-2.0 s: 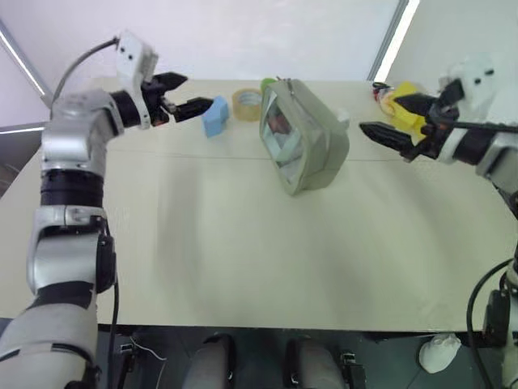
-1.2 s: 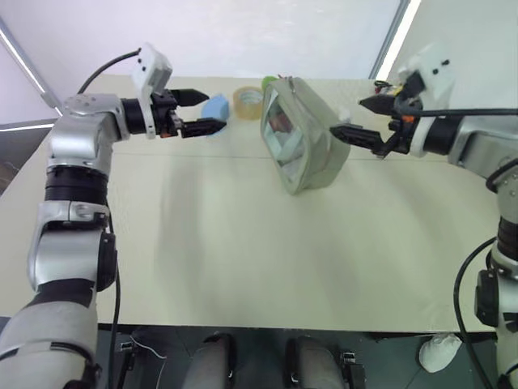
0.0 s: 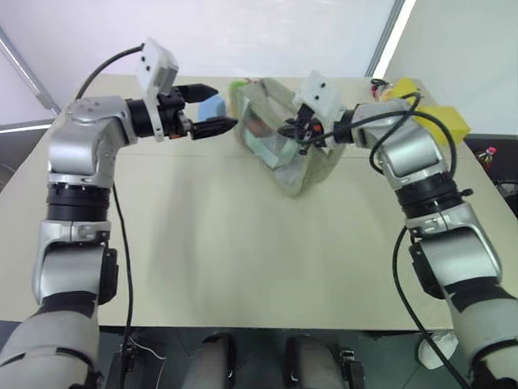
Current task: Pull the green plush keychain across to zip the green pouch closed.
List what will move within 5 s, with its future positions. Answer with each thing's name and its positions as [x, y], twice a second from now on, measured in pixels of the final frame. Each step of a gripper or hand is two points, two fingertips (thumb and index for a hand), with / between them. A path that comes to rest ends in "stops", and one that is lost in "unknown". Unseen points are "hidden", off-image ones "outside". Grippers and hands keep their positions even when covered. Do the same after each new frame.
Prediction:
green pouch with clear window: [289, 136] [261, 156] [263, 155] [270, 155] [270, 157] [271, 159] stops
green plush keychain: [239, 89] [200, 132] [203, 132] [209, 133] [209, 135] [208, 141] [206, 147] [203, 151] stops
left gripper: [219, 92]/[238, 122] [216, 88]/[237, 117] [216, 92]/[236, 121] [216, 92]/[236, 121] [216, 91]/[236, 121] [216, 90]/[237, 120] [217, 90]/[237, 119] [207, 93]/[228, 121] [169, 113]/[190, 138] [186, 136]/[202, 157] [195, 139]/[199, 145]
right gripper: [285, 121]/[278, 130] [281, 140]/[278, 161] [266, 106]/[258, 146] [268, 140]/[260, 157] [266, 147]/[262, 155] [271, 146]/[266, 155] [275, 146]/[270, 154] [286, 138]/[283, 159] [337, 137]/[328, 163] [326, 150]/[321, 157] [326, 151]/[321, 158]
human hand: outside outside [487, 158]/[485, 168] [496, 166]/[497, 175] outside outside outside [507, 171]/[508, 180] outside [495, 158]/[497, 166] [495, 162]/[496, 171]

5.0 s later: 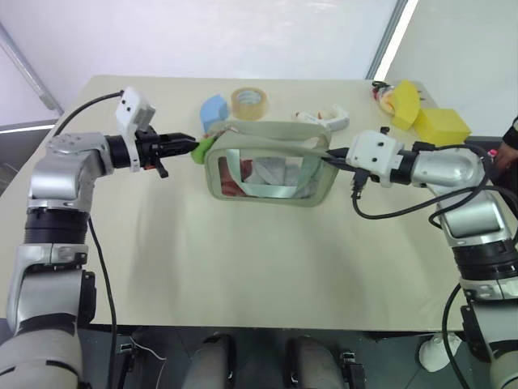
green plush keychain: [202, 150] [205, 150] [207, 149] [208, 145] [210, 144] [225, 136] [240, 128] [251, 122] stops
left gripper: [196, 139]/[199, 144] [196, 140]/[203, 149] [192, 130]/[208, 150] [190, 134]/[209, 157] [191, 132]/[210, 155] [206, 124]/[222, 153] [221, 117]/[235, 151] [225, 109]/[237, 145] [220, 122]/[231, 149] [215, 136]/[225, 152] [212, 146]/[220, 155]
right gripper: [326, 152]/[321, 158] [326, 152]/[321, 158] [326, 152]/[321, 158] [327, 152]/[322, 158] [326, 152]/[321, 158] [326, 151]/[321, 157] [326, 151]/[320, 157] [324, 149]/[318, 156] [308, 127]/[299, 145] [292, 105]/[281, 134] [259, 90]/[245, 123]
human hand: [495, 162]/[496, 172] [505, 170]/[508, 180] [495, 162]/[497, 172] [498, 165]/[500, 175] [512, 175]/[515, 186] [509, 175]/[511, 185] stops

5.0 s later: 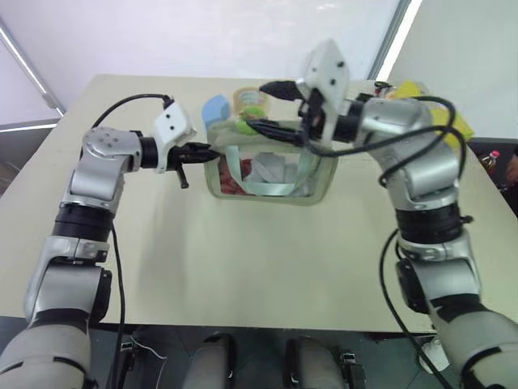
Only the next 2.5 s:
green pouch with clear window: [271, 162] [271, 162] [272, 161] [280, 163] [288, 167] [287, 169]
green plush keychain: [251, 121] [250, 121] [277, 107] [349, 120] [385, 175] [367, 186]
left gripper: [212, 146]/[220, 155] [212, 145]/[221, 154] [213, 146]/[222, 155] [220, 149]/[228, 158] [226, 153]/[234, 162] [224, 153]/[231, 164]
right gripper: [259, 88]/[245, 122] [253, 113]/[242, 129] [274, 107]/[270, 116] [339, 116]/[338, 124] [373, 173]/[368, 178] [357, 189]/[355, 194]
human hand: [507, 173]/[509, 183] [500, 168]/[501, 177] [500, 167]/[501, 176] [503, 169]/[505, 179] [495, 169]/[497, 178] [489, 168]/[490, 177]

